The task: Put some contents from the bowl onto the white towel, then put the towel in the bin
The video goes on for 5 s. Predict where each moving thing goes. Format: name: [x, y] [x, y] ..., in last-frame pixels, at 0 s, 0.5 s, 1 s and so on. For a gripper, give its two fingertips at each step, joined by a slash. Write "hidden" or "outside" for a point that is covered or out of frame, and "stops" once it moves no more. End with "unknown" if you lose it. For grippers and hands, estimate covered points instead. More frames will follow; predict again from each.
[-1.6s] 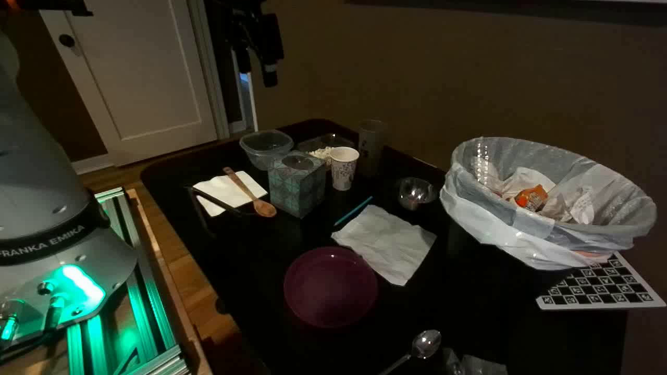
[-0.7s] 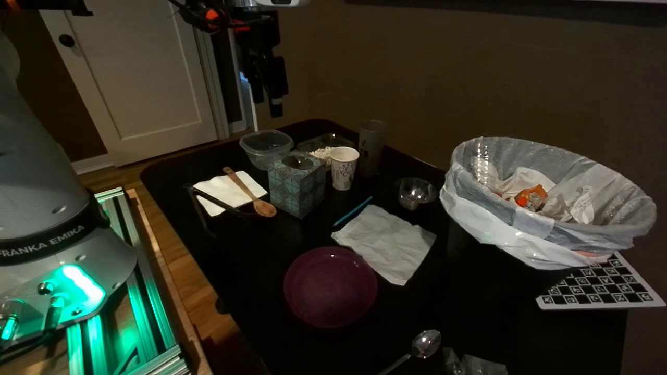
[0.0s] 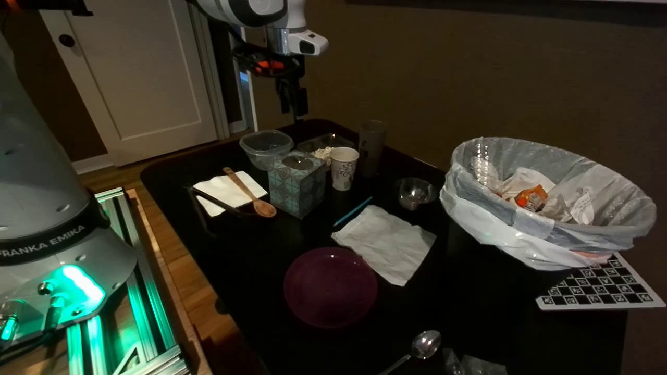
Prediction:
small white food piece: [324, 153] [324, 153] [324, 153] [324, 153] [324, 153] [324, 153] [324, 153] [324, 153] [324, 153] [325, 149] [327, 134]
gripper: [300, 126]/[287, 113] [313, 127]/[300, 115] [315, 128]/[302, 115] [316, 134]/[312, 120] [320, 147]/[319, 132] [324, 150]/[324, 136] [328, 154]/[328, 140] [330, 154]/[330, 146] [331, 151]/[331, 150] [332, 149]/[332, 149] [336, 134]/[336, 133]

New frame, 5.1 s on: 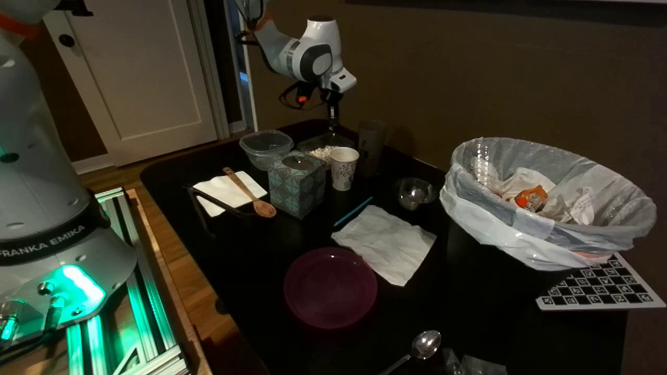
small white food piece: [328, 129] [331, 116] [334, 108] [336, 107] [340, 118] [348, 135] [347, 148] [352, 160] [365, 194] [373, 218] [375, 229]
gripper: [337, 129]/[337, 128] [338, 115]/[337, 114] [343, 107]/[343, 107] [342, 108]/[342, 108] [354, 113]/[353, 113] [358, 134]/[357, 133] [350, 149]/[348, 148] [352, 155]/[350, 154] [367, 195]/[366, 194] [379, 222]/[378, 221] [382, 229]/[379, 227]

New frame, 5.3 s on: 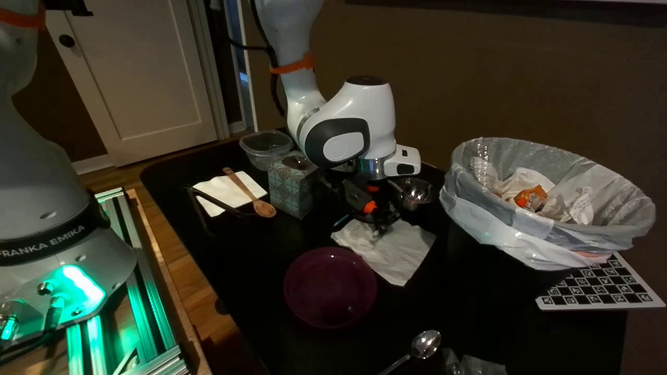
gripper: [383, 232]/[379, 229] [395, 234]/[378, 221] [398, 233]/[377, 217] [392, 227]/[385, 222] [396, 209]/[384, 200] [385, 152]/[363, 137] [354, 129]/[336, 115] [341, 129]/[326, 115] [329, 128]/[315, 115] [317, 138]/[307, 125] [323, 151]/[316, 137]

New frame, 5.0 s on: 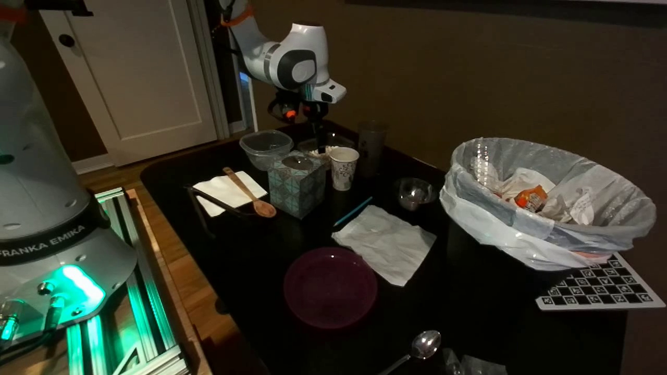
small white food piece: [324, 156] [324, 156] [324, 156] [324, 156] [324, 156] [325, 148] [327, 141] [328, 135] [330, 130] [332, 130] [341, 144]
gripper: [323, 151]/[316, 137] [327, 148]/[320, 134] [328, 153]/[321, 139] [329, 157]/[324, 147] [330, 154]/[329, 152] [332, 149]/[331, 147] [330, 134]/[329, 132] [326, 122]/[325, 121] [330, 125]/[327, 124] [338, 132]/[334, 130] [346, 146]/[343, 144]

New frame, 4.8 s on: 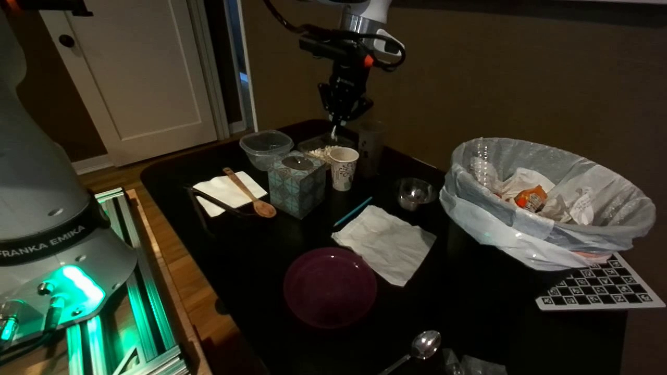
small white food piece: [333, 131] [352, 164] [370, 196] [377, 221] [377, 237] [375, 243] [376, 245] [376, 246] [376, 246] hidden hidden
gripper: [339, 134]/[335, 133] [364, 172]/[360, 170] [373, 193]/[369, 191] [380, 216]/[377, 214] [382, 230]/[379, 229] [382, 234]/[377, 231] [395, 239]/[374, 225] [401, 243]/[380, 230] [403, 243]/[383, 230] [410, 263]/[382, 240] [404, 276]/[379, 250]

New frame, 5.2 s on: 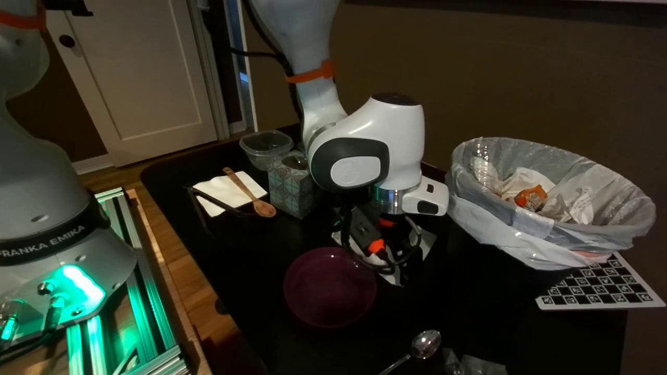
white towel: [385, 243] [385, 243] [387, 244] [390, 245] [391, 240] [388, 233] [382, 227] [380, 226] [381, 229] [380, 227] [377, 224]
gripper: [405, 280]/[381, 252] [402, 282]/[381, 254] [403, 285]/[384, 256] [402, 279]/[392, 264] [400, 257]/[400, 257] [395, 231]/[395, 231] [379, 219]/[378, 219] [373, 223]/[368, 217] [377, 232]/[361, 214] [374, 232]/[364, 221] [370, 226]/[369, 225]

